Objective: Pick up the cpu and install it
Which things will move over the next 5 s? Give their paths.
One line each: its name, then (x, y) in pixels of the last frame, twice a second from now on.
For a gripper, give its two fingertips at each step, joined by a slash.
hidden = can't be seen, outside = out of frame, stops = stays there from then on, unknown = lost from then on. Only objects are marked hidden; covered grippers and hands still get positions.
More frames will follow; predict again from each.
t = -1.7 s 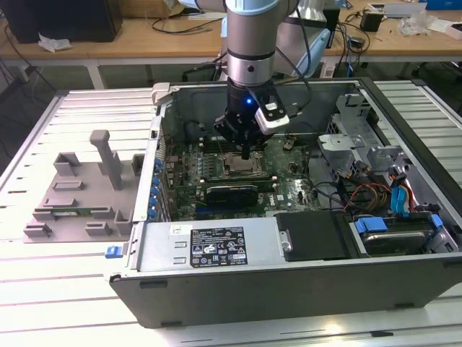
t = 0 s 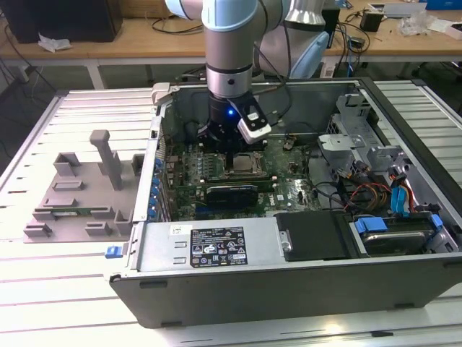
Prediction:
gripper: (230, 165)/(230, 165) (230, 166)/(230, 166) (230, 166)/(229, 166) (230, 167)/(229, 167) (230, 166)/(229, 166) (230, 162)/(229, 162) (230, 150)/(230, 150) (231, 145)/(231, 145) (238, 145)/(238, 145) (246, 145)/(246, 145) (247, 145)/(247, 145)

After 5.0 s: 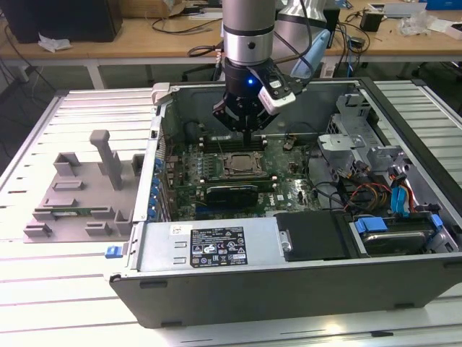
gripper: (247, 145)/(247, 145) (247, 145)/(247, 145) (247, 145)/(247, 145) (240, 146)/(240, 146) (229, 146)/(229, 146) (218, 146)/(218, 146) (212, 146)/(212, 146) (211, 139)/(211, 139) (210, 135)/(210, 135) stops

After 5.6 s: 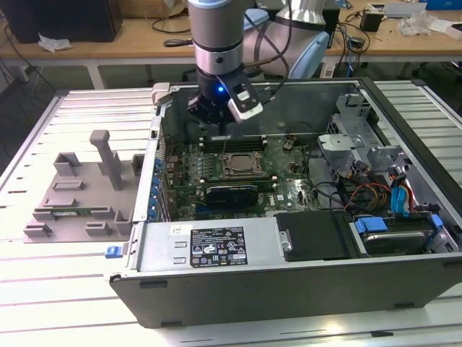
metal CPU socket lever: (224, 144) (233, 145) (237, 146) (237, 146) (237, 146) (237, 147) stops
gripper: (225, 133)/(224, 133) (230, 133)/(229, 133) (232, 137)/(232, 137) (234, 140)/(234, 140) (236, 142)/(236, 142) (239, 142)/(238, 142) (241, 145)/(241, 145) stops

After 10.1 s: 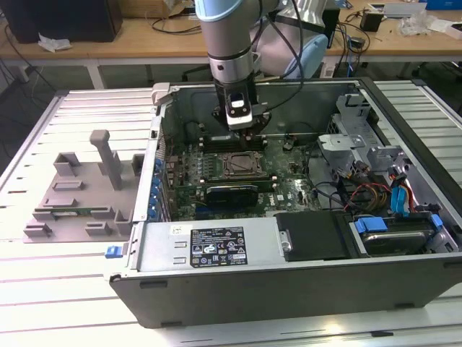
gripper: (247, 145)/(246, 145) (247, 145)/(247, 145) (248, 155)/(248, 155) (248, 158)/(248, 158) (248, 159)/(248, 159) (247, 158)/(247, 158) (244, 157)/(244, 157) (239, 156)/(239, 156) (240, 152)/(239, 152) stops

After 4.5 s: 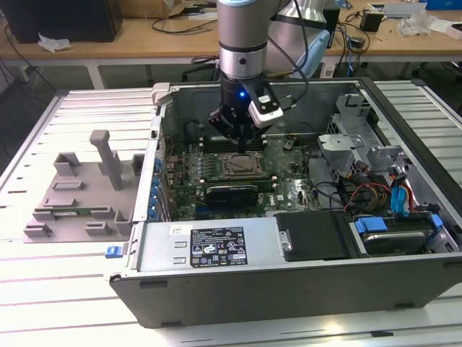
gripper: (243, 152)/(242, 152) (243, 153)/(242, 153) (243, 153)/(242, 153) (243, 153)/(243, 153) (243, 153)/(243, 153) (243, 153)/(243, 153) (243, 154)/(243, 154) (243, 156)/(243, 156) (244, 160)/(243, 160) (244, 164)/(244, 164) (242, 167)/(241, 167)

